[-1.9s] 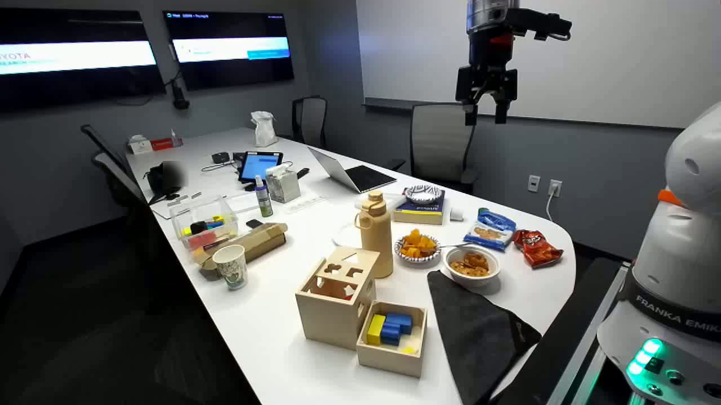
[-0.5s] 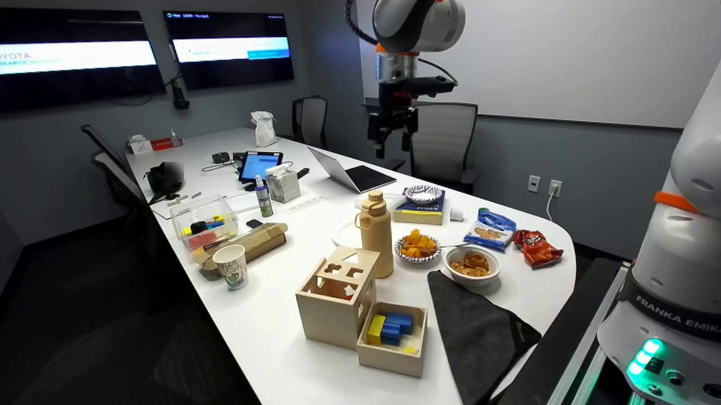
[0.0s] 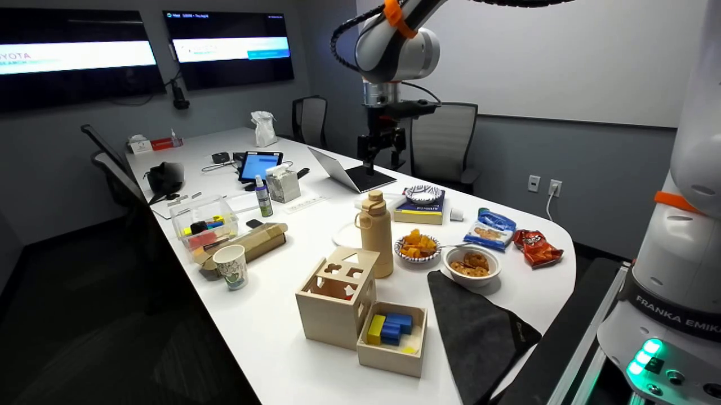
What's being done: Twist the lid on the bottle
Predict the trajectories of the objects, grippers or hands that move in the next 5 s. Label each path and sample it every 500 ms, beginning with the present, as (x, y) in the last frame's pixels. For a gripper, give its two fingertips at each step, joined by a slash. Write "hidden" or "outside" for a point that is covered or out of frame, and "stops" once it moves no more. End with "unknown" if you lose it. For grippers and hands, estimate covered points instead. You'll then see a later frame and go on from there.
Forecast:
gripper: (395, 168)/(372, 176) (393, 180)/(370, 188) (390, 186)/(367, 193) (384, 189)/(368, 195) (380, 191)/(371, 194) (376, 190)/(375, 191) (382, 189)/(372, 192) (388, 187)/(367, 194) (388, 190)/(367, 198) (385, 195)/(370, 201) (383, 193)/(366, 199)

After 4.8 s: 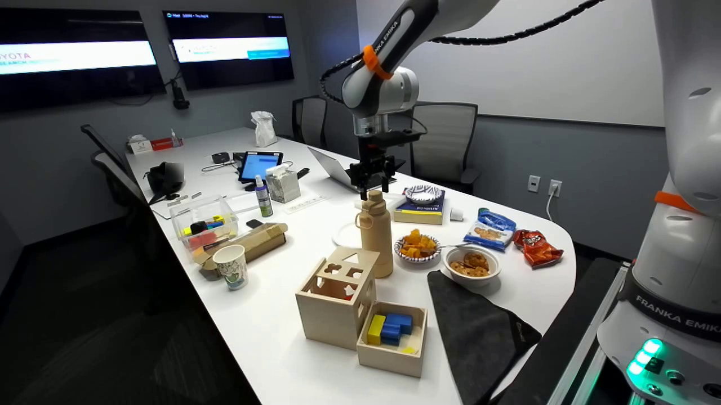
gripper: (385, 192)/(366, 199) (381, 194)/(370, 198) (382, 194)/(372, 198) (381, 193)/(373, 198) (380, 193)/(375, 199) (380, 193)/(377, 199) (378, 193)/(378, 198) stops

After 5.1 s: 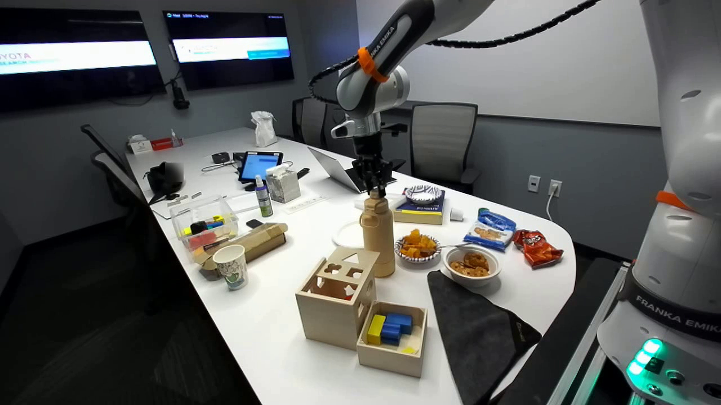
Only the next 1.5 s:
gripper: (373, 194)/(383, 196) (373, 194)/(384, 195) (372, 192)/(389, 194) (377, 173)/(399, 174)

